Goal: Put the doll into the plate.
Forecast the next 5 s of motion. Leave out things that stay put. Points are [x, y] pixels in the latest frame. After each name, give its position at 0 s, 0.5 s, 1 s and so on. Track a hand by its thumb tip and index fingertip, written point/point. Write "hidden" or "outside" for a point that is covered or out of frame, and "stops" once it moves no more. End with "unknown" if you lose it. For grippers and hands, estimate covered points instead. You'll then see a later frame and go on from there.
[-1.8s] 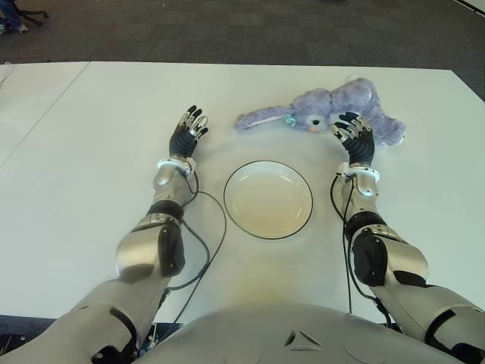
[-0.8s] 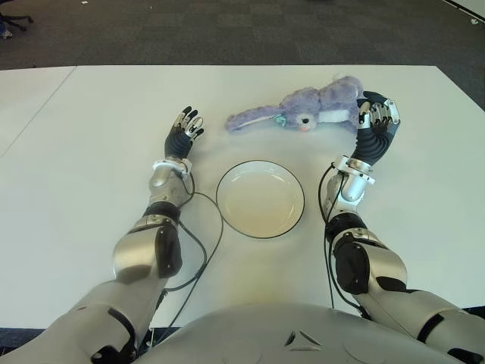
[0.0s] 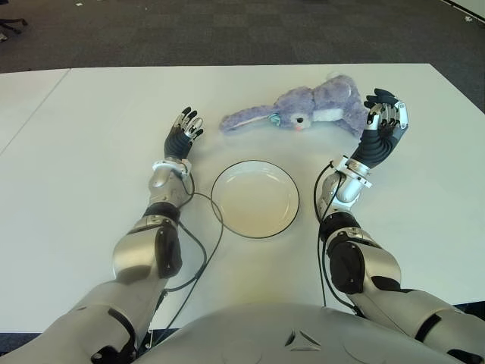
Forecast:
purple plush rabbit doll: [317, 108] [318, 108] [333, 108] stops
right robot hand: [377, 105]/[376, 90] [374, 105]/[393, 80] [318, 106]/[358, 77] [328, 117]/[367, 89] [338, 128]/[376, 101] [354, 131]/[389, 101] [374, 125]/[403, 98] [390, 130]/[418, 99] [407, 133]/[433, 105] [414, 134]/[437, 106] [418, 129]/[441, 101]

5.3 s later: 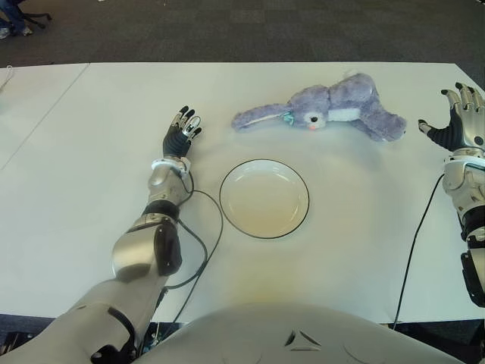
right robot hand: [420, 121]/[443, 92] [411, 117]/[435, 82] [402, 112]/[428, 73] [393, 112]/[418, 74] [381, 121]/[402, 87] [367, 127]/[381, 99] [358, 131]/[371, 107] [358, 130]/[369, 108] [362, 127]/[369, 112] [371, 122]/[372, 116] [372, 123]/[371, 117]

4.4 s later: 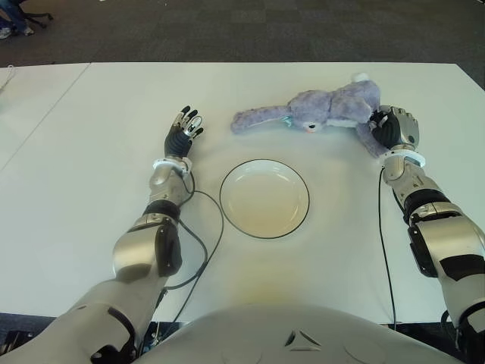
purple plush rabbit doll: [330, 110] [330, 110] [330, 110] [330, 110] [323, 112] [316, 114] [314, 113] [314, 113] [314, 111] stops
right robot hand: [371, 121]/[372, 116] [372, 123]/[372, 117] [372, 124]/[371, 118] [372, 126]/[371, 119] [354, 139]/[361, 129] [336, 151]/[351, 140] [332, 154]/[346, 142] [330, 159]/[343, 144] [331, 160]/[340, 136] [342, 146]/[355, 106] [344, 138]/[362, 93]

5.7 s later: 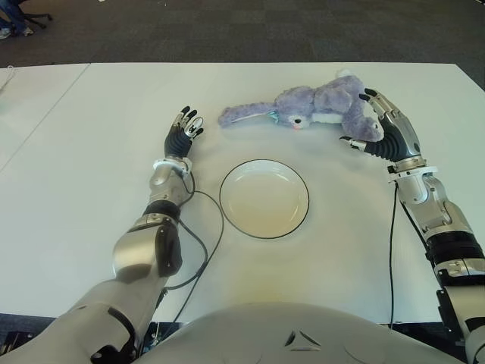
purple plush rabbit doll: [316, 108] [315, 106] [315, 105] [315, 105] [315, 105] [317, 105] [327, 106] [338, 107] [343, 108] [341, 107] [338, 106]
right robot hand: [340, 139]/[360, 96] [337, 136]/[357, 100] [335, 132]/[355, 103] [335, 131]/[354, 105] [337, 131]/[355, 106] [340, 133]/[357, 107] [358, 132]/[372, 108] [376, 129]/[390, 111] [381, 128]/[396, 114] [380, 127]/[395, 114] [378, 125]/[393, 113]

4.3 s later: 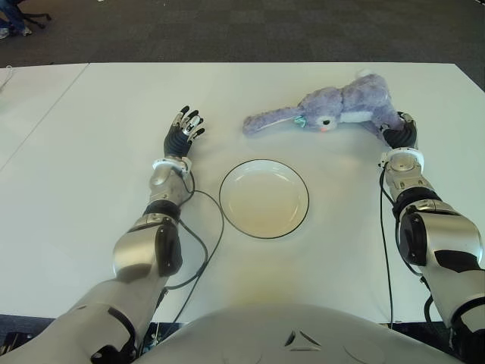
purple plush rabbit doll: [343, 108] [339, 107] [336, 106] [325, 109] [311, 114] [296, 119] [293, 121] [294, 119] [296, 118] stops
right robot hand: [381, 127]/[396, 115] [379, 126]/[394, 113] [377, 124]/[392, 112] [370, 122]/[381, 108] [362, 120]/[369, 103] [355, 121]/[359, 99] [353, 121]/[357, 96] [354, 118]/[358, 93] [358, 116]/[363, 91] [361, 113]/[368, 83] [372, 110]/[377, 74]

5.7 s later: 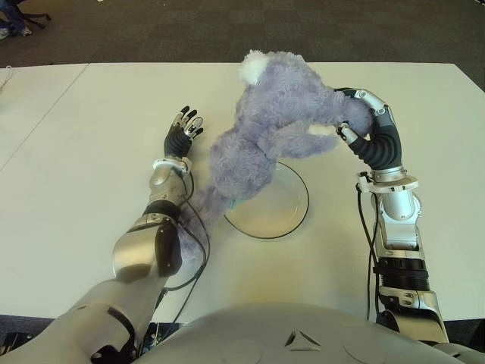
purple plush rabbit doll: [265, 136] [251, 146] [245, 160] [243, 173] [244, 183] [248, 189] [250, 191] [248, 189] [246, 185] stops
white plate with dark rim: [264, 199] [264, 199] [264, 199] [264, 200] [260, 203] [256, 208] [255, 211] [256, 213] stops
right robot hand: [339, 128]/[336, 90] [321, 135]/[315, 100] [311, 147]/[308, 119] [304, 170]/[304, 143] [305, 190]/[306, 161] [311, 201]/[311, 169] [311, 199]/[309, 168] [308, 194]/[307, 165] [305, 187]/[305, 161] [304, 184]/[305, 158] [303, 182]/[304, 158]

